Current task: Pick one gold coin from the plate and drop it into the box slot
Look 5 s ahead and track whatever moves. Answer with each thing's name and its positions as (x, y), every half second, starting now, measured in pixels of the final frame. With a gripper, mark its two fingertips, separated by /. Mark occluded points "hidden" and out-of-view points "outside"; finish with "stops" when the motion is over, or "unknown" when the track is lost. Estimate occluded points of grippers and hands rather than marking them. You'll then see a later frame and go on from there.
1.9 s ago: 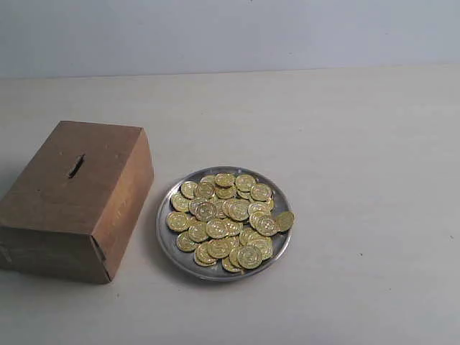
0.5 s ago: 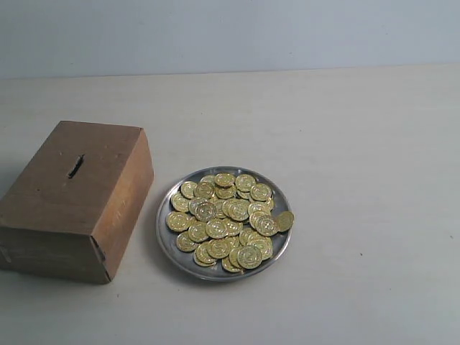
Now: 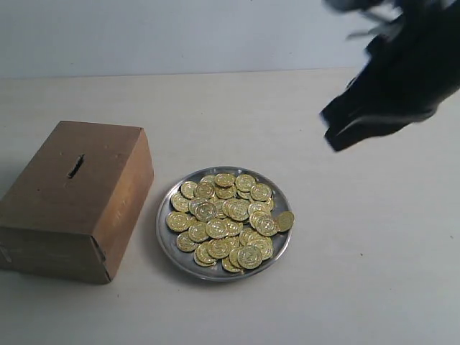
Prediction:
left gripper: outside (12, 158)/(11, 168) (11, 152)/(10, 163) stops
right gripper: (333, 145)/(324, 115) (252, 226)/(269, 216) (233, 257)/(264, 237) (229, 260)/(264, 239) (228, 260)/(265, 239) (231, 258)/(266, 239) (230, 260)/(265, 243) (227, 264)/(263, 248) (227, 263)/(262, 248) stops

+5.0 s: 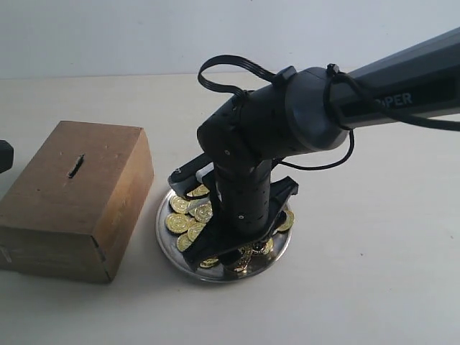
left gripper: (12, 148)/(11, 160) (12, 148)/(11, 160) (12, 148)/(11, 160) (12, 148)/(11, 160) (12, 148)/(11, 160) (12, 148)/(11, 160) (19, 155)/(18, 166) (39, 169)/(39, 179) (91, 179)/(92, 209) (144, 192)/(136, 239) (178, 231)/(160, 276)
right gripper: (230, 265)/(259, 246) (230, 266)/(257, 246) (231, 267)/(256, 246) (228, 269)/(251, 244) (228, 270)/(248, 245) (231, 267)/(246, 248) (232, 261)/(241, 248) (230, 248)/(236, 239) (222, 232)/(228, 227) (192, 270)/(201, 266) (192, 292)/(202, 290)

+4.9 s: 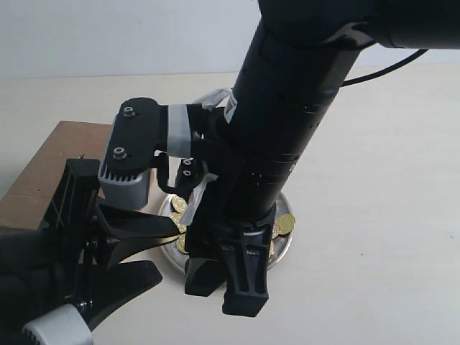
gold coin: hidden hidden hidden hidden hidden hidden hidden (96, 121) (132, 127) (99, 138) (42, 152)
left gripper: (178, 230)/(160, 275) (179, 235)/(161, 281) (181, 247)/(160, 292) (189, 260)/(169, 301) (194, 272)/(184, 295) (181, 276)/(178, 285) (116, 178)/(117, 187) (94, 123)/(96, 128) (135, 133)/(134, 130) (102, 145)/(102, 137) (43, 157)/(45, 150)
right gripper: (193, 291)/(203, 289) (189, 297)/(200, 296) (179, 303)/(190, 304) (172, 310)/(183, 311) (167, 312)/(178, 313) (163, 309)/(178, 312) outside outside outside outside outside

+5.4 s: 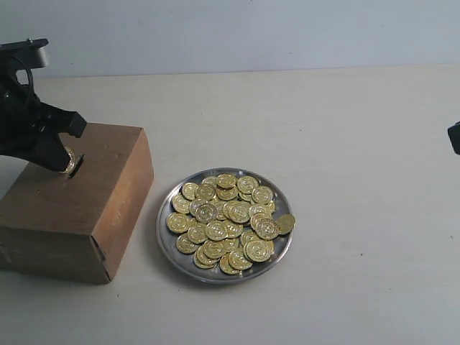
left gripper: (65, 165)/(68, 158) (67, 163)/(69, 155) (68, 161)/(70, 154) outside outside outside outside (3, 243)/(2, 249) (4, 244)/(4, 252) stops
right gripper: outside outside outside outside outside (401, 258)/(413, 232) (398, 266)/(409, 241) (399, 266)/(409, 241) (419, 245)/(429, 223) outside outside

